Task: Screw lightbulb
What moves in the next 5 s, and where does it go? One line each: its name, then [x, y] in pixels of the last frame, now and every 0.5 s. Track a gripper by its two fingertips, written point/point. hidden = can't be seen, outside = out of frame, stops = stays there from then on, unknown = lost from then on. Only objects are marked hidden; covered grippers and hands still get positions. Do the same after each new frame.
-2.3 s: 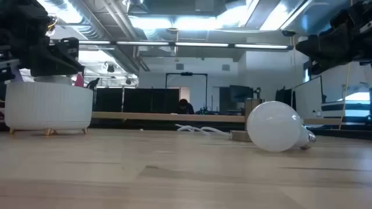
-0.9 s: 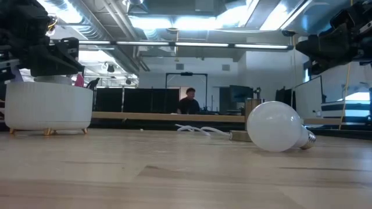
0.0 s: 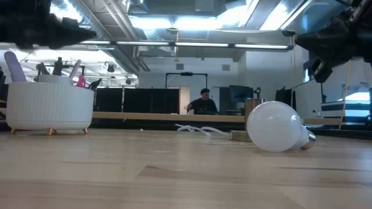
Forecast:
white light bulb: [278, 128] [278, 128] [278, 128] [278, 128] [278, 128] [278, 128] [278, 128] [271, 116] [257, 85] [246, 70] [236, 50]
robot's left gripper: [99, 32]/[97, 31] outside outside outside outside [237, 32]/outside [232, 50]/[244, 16] [230, 53]/[239, 23] [221, 34]/[225, 12] [224, 42]/[232, 19] [224, 33]/[231, 11]
robot's right gripper: [296, 41]/[294, 44] [291, 40]/[290, 43] outside/[297, 5] outside outside/[342, 45] [352, 121]/[310, 117] [315, 151]/[285, 141] [302, 147]/[290, 144] [283, 99]/[274, 101] [272, 93]/[266, 95] [250, 61]/[247, 65]

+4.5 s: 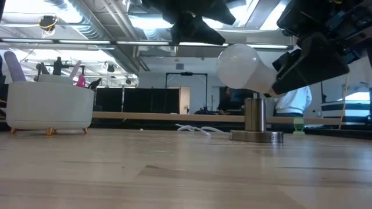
white light bulb: [246, 70] [236, 50] [227, 33] [225, 30] [223, 27] [223, 27] [223, 24] [224, 26] [224, 28] stops
robot's left gripper: [224, 42]/[232, 19] [224, 33]/[231, 11] [225, 32]/[231, 10] [225, 33]/[229, 16] [222, 39]/[227, 19] [222, 36]/[227, 16] [225, 33]/[230, 10] [223, 36]/[229, 15] [222, 37]/[228, 21] [224, 34]/[229, 21] [223, 34]/[229, 19]
robot's right gripper: [272, 93]/[266, 95] [250, 61]/[247, 65] [246, 56]/[243, 60] [246, 55]/[243, 59] [243, 50]/[240, 54] [241, 51]/[238, 56] [242, 51]/[238, 56] [241, 53]/[238, 57] [241, 56]/[239, 60] [241, 52]/[238, 58] [286, 51]/[276, 64]

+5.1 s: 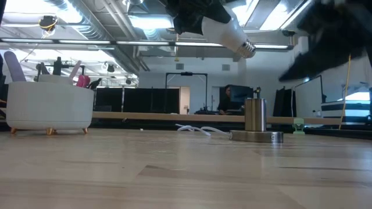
white light bulb: [225, 29] [218, 22] [213, 24] [210, 27] [208, 31] [205, 37] [203, 44] [204, 56] [205, 65] [205, 65] [210, 51]
metal lamp socket base with white cord: [256, 123] [256, 123] [254, 123] [252, 123] [247, 116] [240, 103] [234, 95] [233, 105] [232, 114] [230, 116] [224, 123]
robot's left gripper: [222, 33]/[227, 19] [216, 27]/[221, 12] [213, 31]/[219, 16] [209, 35]/[214, 20] [205, 28]/[211, 13] [200, 43]/[205, 28] [204, 50]/[209, 36] [206, 64]/[210, 49] [206, 75]/[209, 61] [205, 73]/[208, 59] [206, 60]/[210, 46]
robot's right gripper: [290, 72]/[280, 83] [280, 108]/[273, 111] [255, 121]/[249, 121] [244, 128]/[241, 128] [235, 106]/[232, 109] [232, 106]/[228, 107] [228, 96]/[223, 100] [233, 101]/[226, 107] [226, 121]/[220, 124] [226, 113]/[217, 120] [254, 62]/[241, 73]

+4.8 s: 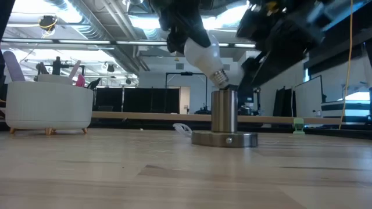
white light bulb: [205, 57] [217, 41] [230, 24] [230, 24] [230, 24] [231, 24] [232, 21] [223, 34] [223, 37] [221, 45] [217, 57]
robot's left gripper: [204, 61]/[208, 45] [213, 46]/[218, 32] [227, 32]/[234, 16] [227, 32]/[236, 16] [230, 30]/[239, 14] [232, 27]/[242, 10] [235, 24]/[244, 7] [221, 34]/[230, 21] [229, 45]/[241, 30] [219, 45]/[229, 30] [217, 56]/[228, 43]
robot's right gripper: [254, 84]/[239, 95] [268, 37]/[257, 49] [263, 29]/[255, 41] [254, 43]/[253, 44] [247, 49]/[247, 49] [243, 51]/[242, 52] [236, 50]/[236, 50] [272, 71]/[272, 71] [261, 91]/[260, 93] [245, 106]/[234, 111] [222, 114]/[213, 116]

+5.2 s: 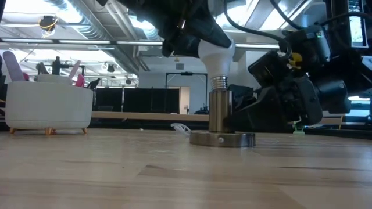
white light bulb: [217, 59] [218, 67] [218, 70] [220, 70] [229, 54] [235, 36] hidden hidden hidden hidden hidden
metal lamp socket base with white cord: [222, 123] [220, 123] [219, 123] [223, 123] [235, 109] [262, 51] [285, 3] hidden hidden [273, 1] [271, 8]
robot's left gripper: [218, 56]/[229, 44] [219, 70]/[230, 61] [219, 71]/[230, 62] [219, 72]/[229, 63] [223, 68]/[233, 57] [260, 0]/outside outside outside outside outside outside
robot's right gripper: [224, 125]/[216, 125] [220, 125]/[215, 125] [218, 124]/[213, 125] [210, 130]/[205, 130] [220, 124]/[214, 125] [258, 29]/[239, 47] outside outside outside outside outside/[242, 11]

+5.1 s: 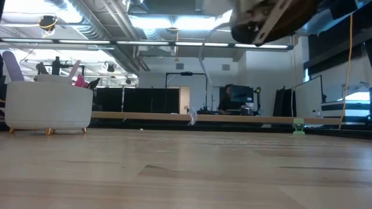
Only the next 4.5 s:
white light bulb: hidden [226, 116] [247, 121] [256, 124] [237, 125] [227, 126] [236, 125] [236, 125] [234, 125] [233, 125]
metal lamp socket base with white cord: [270, 9] [263, 39] [262, 93] [262, 119] [262, 124] stops
robot's left gripper: outside [221, 12]/outside [201, 59]/[211, 48] [203, 78]/[213, 68] [202, 70]/[211, 60] [200, 75]/[209, 65] stops
robot's right gripper: outside/[242, 17] [256, 40]/[244, 53] [259, 106]/[250, 109] [251, 123]/[239, 124] [275, 66]/[269, 67] [248, 89]/[252, 88] [242, 118]/[250, 117] [238, 126]/[246, 125] [241, 126]/[245, 126] [240, 132]/[245, 132]

